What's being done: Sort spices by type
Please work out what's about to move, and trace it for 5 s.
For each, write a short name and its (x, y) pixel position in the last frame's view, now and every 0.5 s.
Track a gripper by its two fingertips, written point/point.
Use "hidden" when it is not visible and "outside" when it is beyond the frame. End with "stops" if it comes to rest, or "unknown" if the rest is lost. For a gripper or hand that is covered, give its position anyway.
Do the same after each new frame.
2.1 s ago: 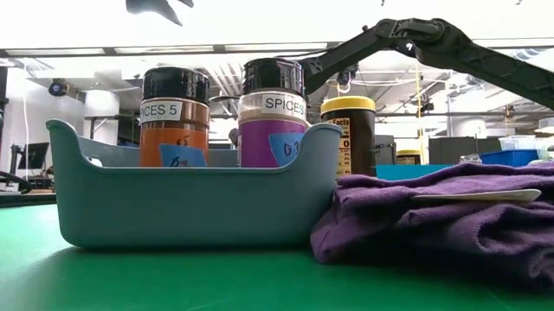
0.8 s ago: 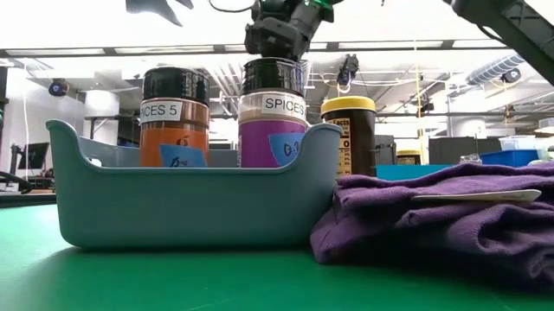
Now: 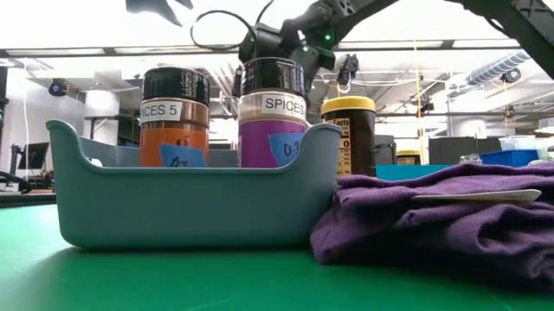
robot's left gripper: (184, 25)/(191, 10) (184, 25)/(191, 10) (184, 24)/(191, 10) (184, 25)/(191, 10) (185, 25)/(192, 11) (185, 26)/(192, 11) (185, 26)/(192, 11) (184, 26)/(192, 13) (188, 18)/(192, 1) outside outside
robot's right gripper: (251, 156)/(251, 156) (262, 142)/(261, 144) (258, 155)/(255, 162) (260, 185)/(258, 189) (257, 183)/(257, 184) (258, 175)/(258, 177) (275, 193)/(275, 198) (270, 197)/(270, 200) (260, 106)/(262, 114) outside outside

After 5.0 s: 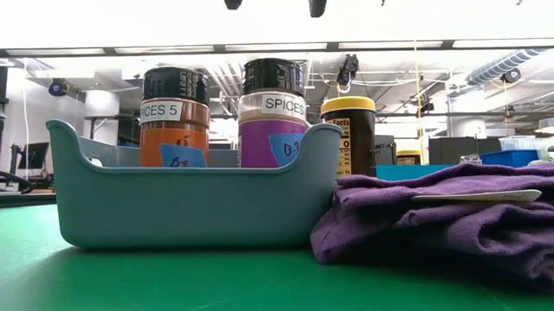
robot's left gripper: outside outside outside outside outside outside (267, 21)/(272, 9) (258, 93)/(264, 85) (261, 141)/(268, 137) (261, 162)/(270, 160) (263, 175)/(272, 173)
robot's right gripper: outside outside outside outside outside outside (305, 26)/(315, 43) stops

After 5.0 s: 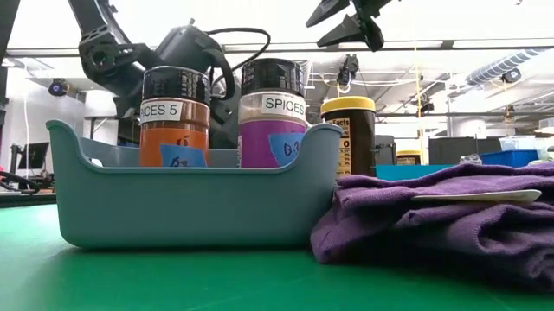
robot's left gripper: (263, 175)/(272, 173) (261, 180)/(271, 179) (259, 180)/(271, 178) (260, 173)/(274, 170) (257, 158)/(272, 151) (232, 60)/(242, 45) outside outside outside outside outside
robot's right gripper: (308, 28)/(318, 44) (308, 29)/(318, 44) (308, 29)/(317, 44) (308, 29)/(317, 44) (309, 29)/(318, 44) (314, 2)/(324, 21) (354, 4)/(378, 27) (319, 40)/(351, 56) (308, 56)/(355, 71) (315, 84)/(378, 97) (318, 117)/(380, 128)

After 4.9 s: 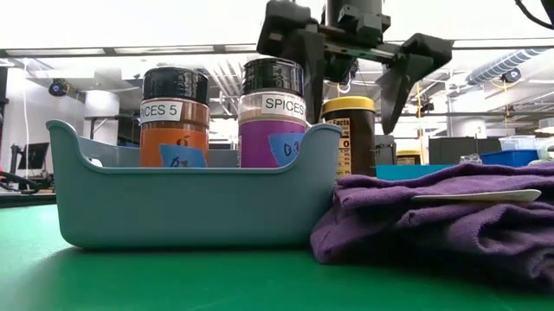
brown spice jar with yellow lid: (348, 159) (348, 159) (370, 126) (372, 75) (359, 135) (347, 168) (345, 172) stops
robot's right gripper: (320, 114)/(384, 124) (324, 126)/(364, 134) (340, 100)/(379, 108) (357, 58)/(382, 65) (347, 122)/(366, 125) (338, 156)/(355, 158) (334, 157)/(351, 160) (334, 157)/(354, 160) (321, 102)/(338, 109) outside (334, 24)/(340, 45)

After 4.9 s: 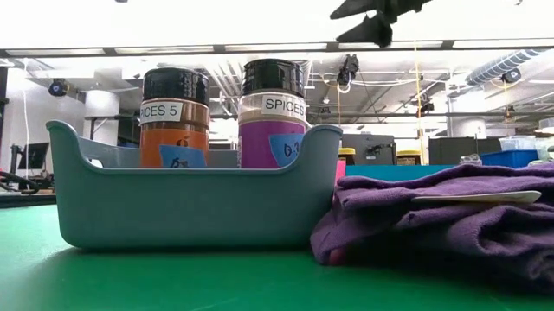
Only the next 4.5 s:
robot's left gripper: outside (132, 0)/outside (146, 70)/(132, 56) (144, 46)/(133, 33) (147, 54)/(136, 42) (150, 62)/(139, 52) (152, 67)/(141, 58) (154, 74)/(143, 65) (155, 79)/(145, 71) (156, 81)/(145, 73)
robot's right gripper: (330, 19)/(336, 39) (381, 36)/(362, 49) (431, 55)/(408, 65) (452, 13)/(434, 22) (439, 38)/(420, 65) (436, 80)/(423, 99) (443, 79)/(425, 92) stops

